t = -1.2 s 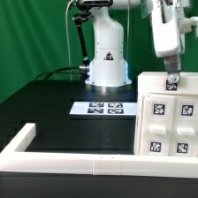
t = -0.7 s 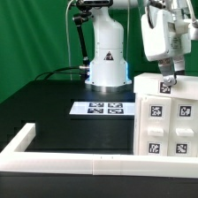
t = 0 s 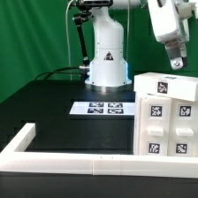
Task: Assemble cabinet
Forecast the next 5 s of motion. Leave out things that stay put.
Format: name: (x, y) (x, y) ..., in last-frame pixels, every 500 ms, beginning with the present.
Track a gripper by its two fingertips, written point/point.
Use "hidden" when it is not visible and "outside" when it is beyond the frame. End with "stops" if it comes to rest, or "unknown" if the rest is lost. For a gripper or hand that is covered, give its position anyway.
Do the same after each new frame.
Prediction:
white cabinet top block: (167, 86) (167, 86) (167, 86) (168, 86) (168, 86) (168, 86) (168, 86) (168, 87) (168, 87) (171, 87) (174, 87)
gripper: (183, 67)/(179, 68) (175, 70)/(194, 70) (168, 72)/outside (159, 72)/outside (159, 72)/outside (162, 75)/(190, 65) (161, 82)/(183, 72) (160, 90)/(182, 80) (162, 88)/(178, 81) (159, 87)/(185, 83) (157, 86)/(189, 84)

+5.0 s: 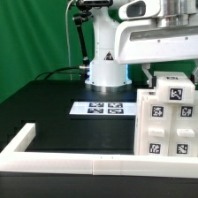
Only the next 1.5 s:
white cabinet top block: (174, 87) (170, 86) (171, 86) (174, 85)
gripper: (157, 86)/(189, 84) (158, 84)/(189, 84) (162, 83)/(186, 85) (167, 82)/(181, 86)

